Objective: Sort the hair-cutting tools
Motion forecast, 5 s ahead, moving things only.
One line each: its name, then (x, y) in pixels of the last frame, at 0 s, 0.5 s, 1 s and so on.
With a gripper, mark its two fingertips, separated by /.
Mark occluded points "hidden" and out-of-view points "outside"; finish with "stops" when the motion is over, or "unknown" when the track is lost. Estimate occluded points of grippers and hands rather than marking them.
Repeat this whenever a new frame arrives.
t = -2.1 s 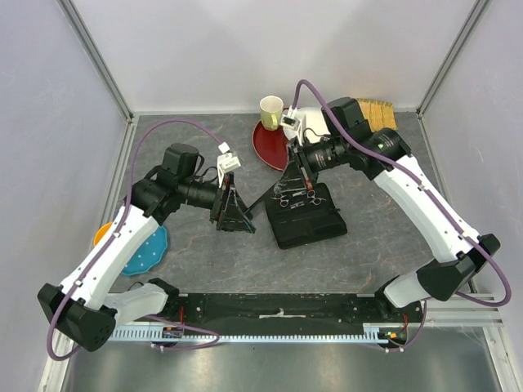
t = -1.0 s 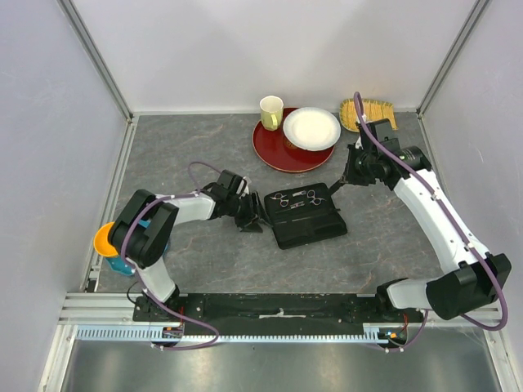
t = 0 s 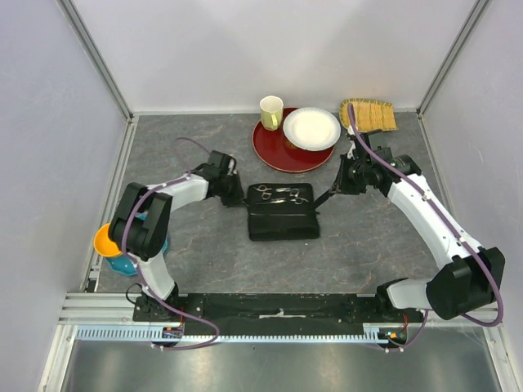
black comb: (324, 197) (306, 201) (294, 211) (289, 217) (286, 213) (278, 214) (272, 215) (266, 215) stops
black zippered scissors case: (283, 212) (263, 207) stops
robot's left gripper: (248, 204)/(248, 204) (225, 199)/(235, 195) (237, 223)/(241, 221) (238, 235)/(241, 233) (238, 235)/(241, 233) (238, 235)/(241, 233) (238, 235)/(240, 234) (238, 235)/(239, 234) (237, 235)/(239, 234) (234, 229)/(239, 227) (214, 225)/(218, 223)
robot's right gripper: (331, 190)/(331, 190) (313, 192)/(313, 192) (307, 211)/(307, 211) (309, 215)/(309, 215) (304, 209)/(304, 209) (295, 212)/(295, 212) (278, 217)/(278, 217) (272, 217)/(275, 219) (274, 214)/(288, 220) (296, 213)/(310, 216) (304, 206)/(313, 207)

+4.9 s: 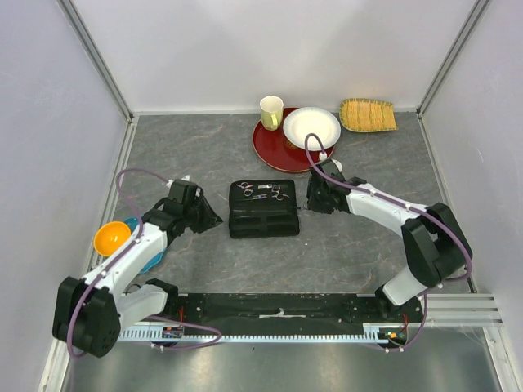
black comb: (263, 215) (263, 215) (246, 218) (246, 218) (246, 218) (243, 218) hidden hidden hidden hidden hidden
black zippered scissors case: (264, 209) (264, 209) (250, 213) (249, 213) (249, 213) (248, 214) (251, 212) stops
robot's left gripper: (218, 222)/(221, 220) (209, 249)/(212, 246) (209, 247)/(213, 244) (209, 246)/(213, 243) (214, 242)/(218, 238) (217, 238)/(226, 230) (223, 220)/(232, 214) (233, 214)/(242, 208) (237, 216)/(246, 209) (237, 218)/(246, 212) (235, 220)/(245, 214)
robot's right gripper: (305, 207)/(314, 209) (306, 207)/(308, 208) (278, 237)/(280, 236) (284, 184)/(289, 184) (283, 191)/(286, 190) (286, 204)/(288, 204) (276, 224)/(279, 224) (283, 220)/(291, 219) (271, 245)/(280, 240) (248, 256)/(257, 253) (241, 251)/(245, 251)

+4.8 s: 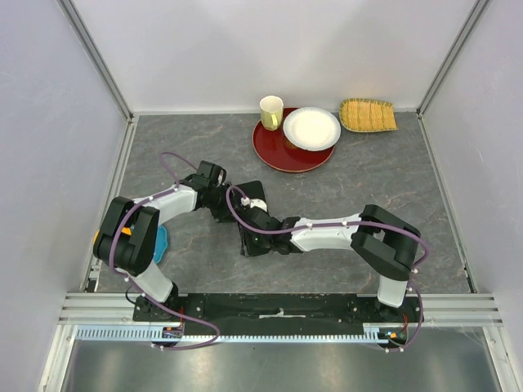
black zippered scissors case: (253, 214) (253, 214) (253, 212) (253, 211) (254, 210) (255, 208) (258, 206) (260, 203) (265, 198) (268, 198) (266, 203)
robot's left gripper: (235, 220)/(245, 214) (235, 220)/(245, 215) (237, 223)/(249, 215) (246, 220)/(251, 216) (246, 220)/(251, 216) (247, 220)/(252, 216) (250, 215)/(255, 212) (252, 211)/(256, 209) (258, 205)/(260, 204) (258, 206)/(259, 206) (254, 214)/(254, 215)
robot's right gripper: (242, 252)/(248, 251) (245, 250)/(245, 250) (244, 246)/(244, 246) (243, 242)/(243, 242) (249, 247)/(249, 247) (265, 249)/(265, 249) (278, 240)/(278, 240) (282, 234)/(282, 234) (286, 220)/(286, 220) (295, 191)/(295, 191) (301, 171)/(301, 171)

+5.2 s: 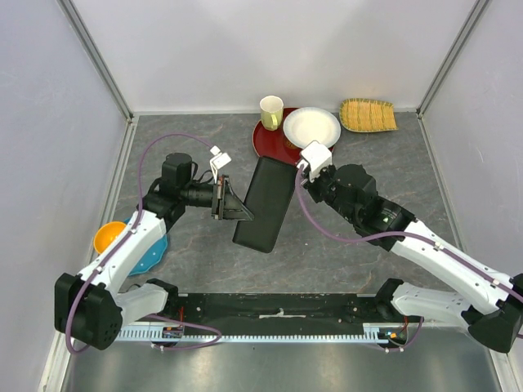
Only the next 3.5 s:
black zippered scissors case: (266, 204) (273, 211) (279, 216) (284, 219) (281, 215) (269, 207) (259, 204) (252, 207)
robot's left gripper: (254, 216)/(254, 217) (261, 227)/(261, 229) (268, 234)/(269, 236) (272, 238)/(273, 240) (272, 233)/(273, 235) (257, 220)/(259, 221) (250, 215)/(253, 215) (213, 207)/(231, 205)
robot's right gripper: (303, 170)/(303, 170) (304, 166)/(304, 166) (299, 165)/(299, 165) (286, 172)/(286, 172) (280, 166)/(282, 159) (304, 160)/(316, 142) (302, 160)/(323, 145) (304, 159)/(334, 146)

